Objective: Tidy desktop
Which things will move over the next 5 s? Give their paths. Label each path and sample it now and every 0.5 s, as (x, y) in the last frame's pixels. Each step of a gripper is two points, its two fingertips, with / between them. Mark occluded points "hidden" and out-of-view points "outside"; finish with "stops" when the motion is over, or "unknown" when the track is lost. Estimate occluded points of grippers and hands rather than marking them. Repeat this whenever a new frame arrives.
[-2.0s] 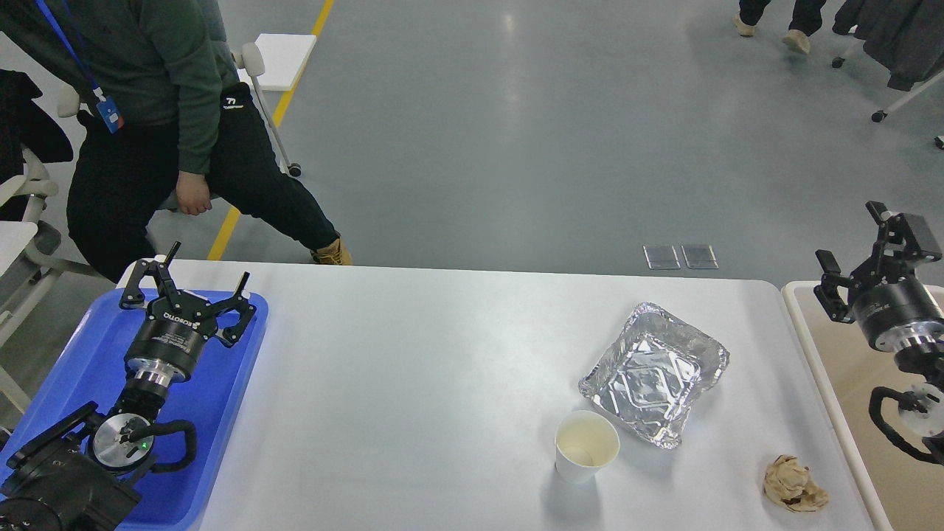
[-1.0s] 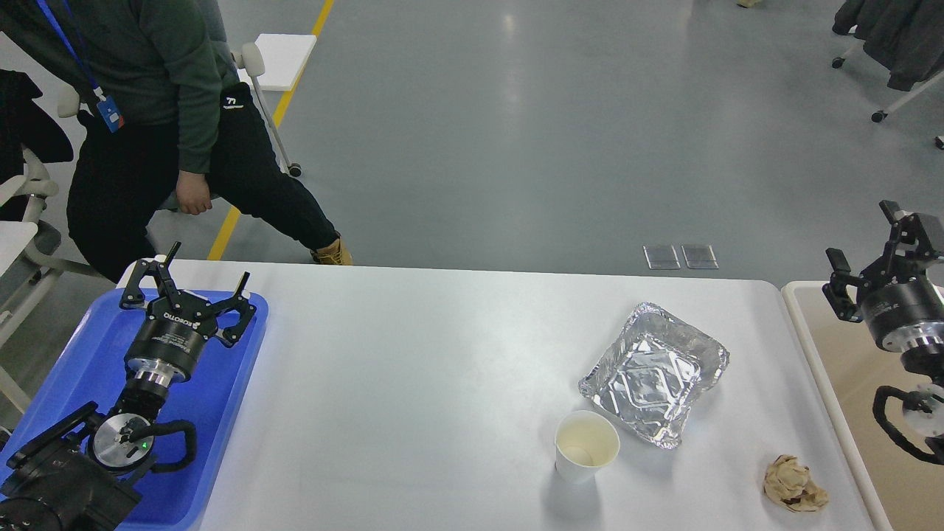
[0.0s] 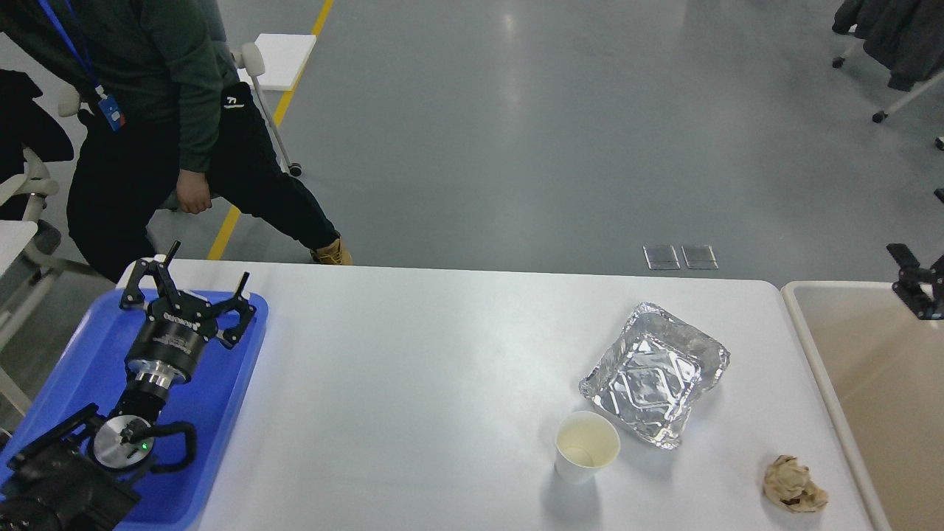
white paper cup: (586, 447) (586, 447) (586, 447) (586, 447) (586, 447) (586, 447) (586, 447) (586, 447) (585, 447) (586, 440) (599, 386)
robot's right gripper: outside/(906, 234) (896, 204)/(902, 254) (764, 282)/(808, 304) (660, 303)/(712, 310) (619, 318)/(674, 337) (586, 377)/(641, 389) (576, 424)/(630, 432) (577, 440)/(624, 446) (596, 445)/(596, 445) (598, 441)/(598, 441) (616, 375)/(616, 375)

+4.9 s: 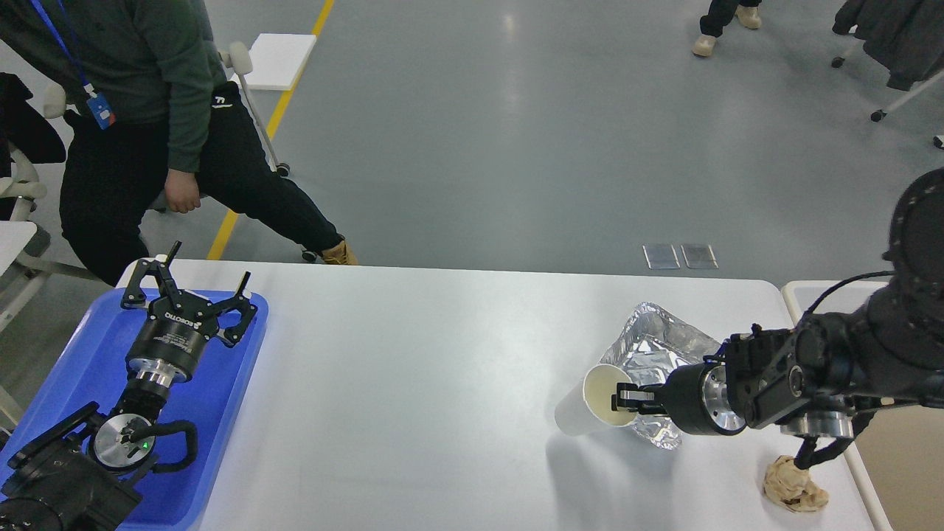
white paper cup: (596, 400) (628, 264) (685, 220) (764, 180) (923, 228) hidden hidden (909, 448) hidden hidden hidden
robot's right gripper: (612, 387)/(612, 387) (642, 270)/(642, 270) (664, 205)/(664, 205) (770, 181)/(770, 181) outside outside outside (922, 427)/outside (943, 378)/outside outside outside

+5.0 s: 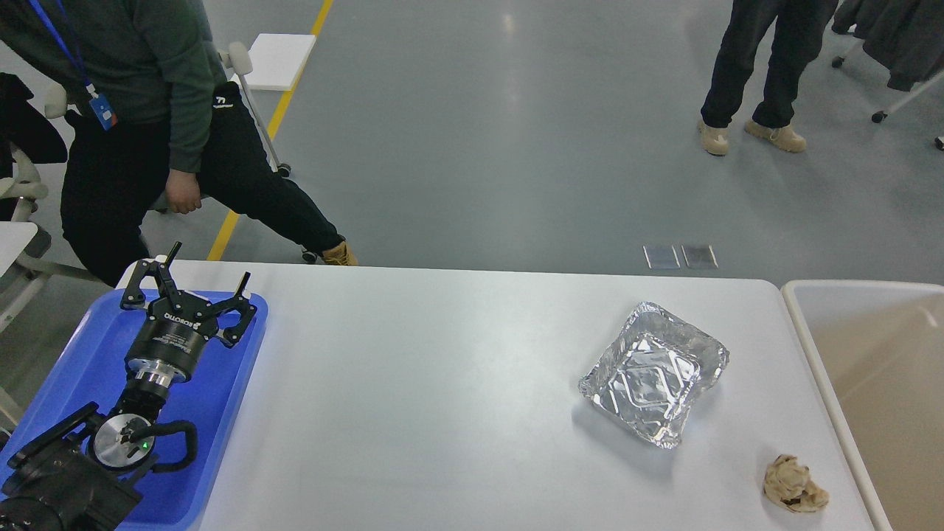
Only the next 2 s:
robot's right gripper: outside outside (893, 94)/(896, 158) (726, 180)/(772, 216) (676, 283)/(736, 297)

